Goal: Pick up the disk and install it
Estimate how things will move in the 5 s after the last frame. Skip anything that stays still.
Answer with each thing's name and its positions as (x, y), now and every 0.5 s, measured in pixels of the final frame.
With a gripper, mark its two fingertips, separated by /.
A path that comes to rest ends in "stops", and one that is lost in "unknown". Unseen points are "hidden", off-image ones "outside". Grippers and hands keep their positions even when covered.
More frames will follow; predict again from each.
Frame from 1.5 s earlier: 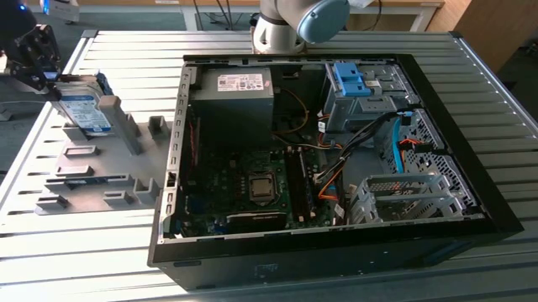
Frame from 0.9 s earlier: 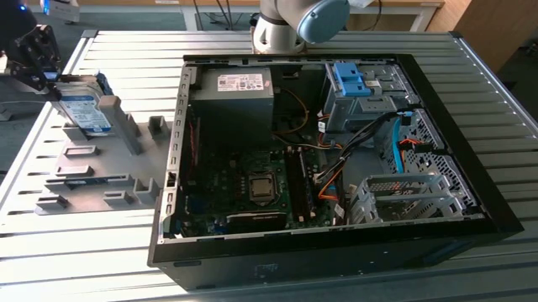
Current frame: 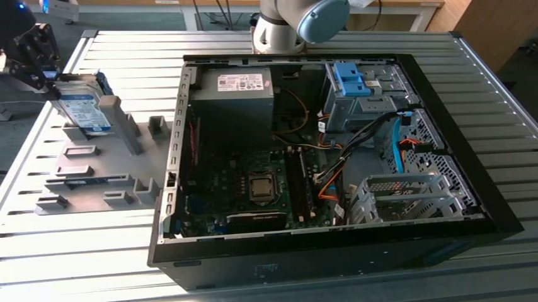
hard disk in blue caddy: (88, 106) (88, 106) (88, 106) (88, 106) (88, 107) (88, 107) (88, 107) (87, 104) (85, 101) (84, 99) (82, 97)
gripper: (63, 90)/(58, 100) (63, 89)/(57, 100) (63, 89)/(57, 100) (64, 89)/(57, 102) (65, 90)/(58, 102) (64, 91)/(58, 101) (64, 91)/(58, 101) (63, 89)/(57, 99) (60, 86)/(54, 96) (58, 83)/(52, 93) (57, 80)/(50, 91)

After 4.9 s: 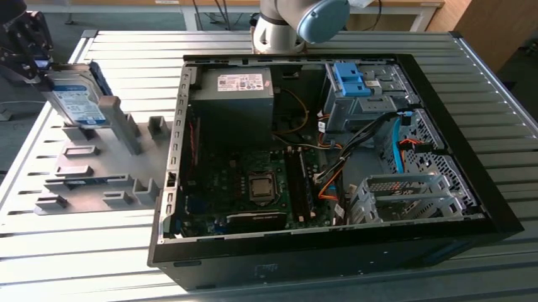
hard disk in blue caddy: (82, 97) (81, 94) (79, 91) (77, 87) (75, 84) (73, 81) (72, 80) stops
gripper: (57, 81)/(51, 91) (55, 78)/(49, 88) (52, 74)/(46, 84) (49, 70)/(43, 80) (47, 67)/(40, 77) (44, 63)/(37, 74) (43, 62)/(36, 72) stops

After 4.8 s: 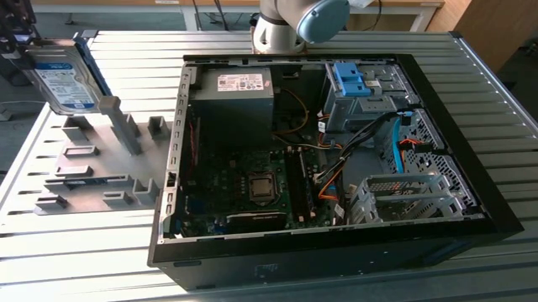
hard disk in blue caddy: (70, 77) (69, 76) (69, 75) (68, 74) (67, 73) (67, 72) (66, 71) (65, 70) (65, 69) stops
gripper: (41, 59)/(34, 69) (40, 58)/(33, 68) (40, 57)/(32, 67) (39, 56)/(31, 66) (38, 55)/(31, 65) (37, 54)/(30, 64) (37, 53)/(29, 63) (36, 52)/(28, 62) (35, 51)/(27, 61) stops

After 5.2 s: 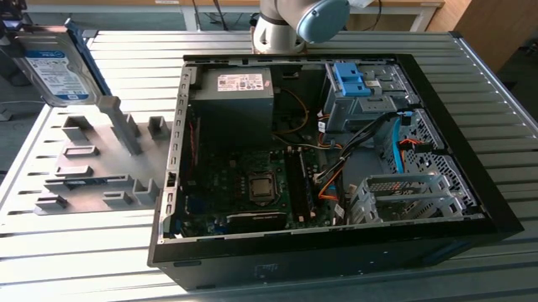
hard disk in blue caddy: (63, 65) (62, 64) (61, 63) (60, 63) (60, 62) (59, 61) (59, 60) (58, 59) (57, 58) stops
gripper: (32, 47)/(25, 57) (32, 46)/(24, 56) (31, 45)/(23, 55) (30, 44)/(22, 54) (29, 43)/(21, 53) (28, 42)/(20, 52) (28, 41)/(20, 51) (27, 40)/(19, 50) (26, 38)/(18, 49) stops

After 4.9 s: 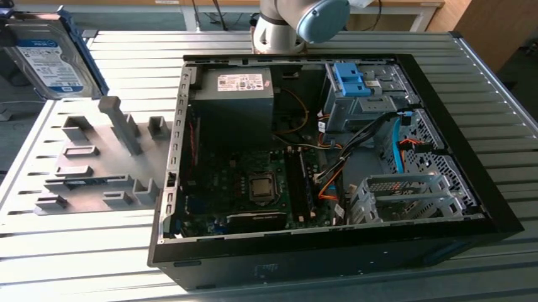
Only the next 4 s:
hard disk in blue caddy: (56, 56) (53, 52) (51, 47) (48, 43) (44, 36) (40, 29) (34, 17) (30, 9) (28, 5)
gripper: (25, 36)/(16, 46) (23, 34)/(15, 44) (20, 30)/(11, 40) (15, 22)/(5, 32) (11, 15)/(2, 25) (6, 6)/outside outside outside outside

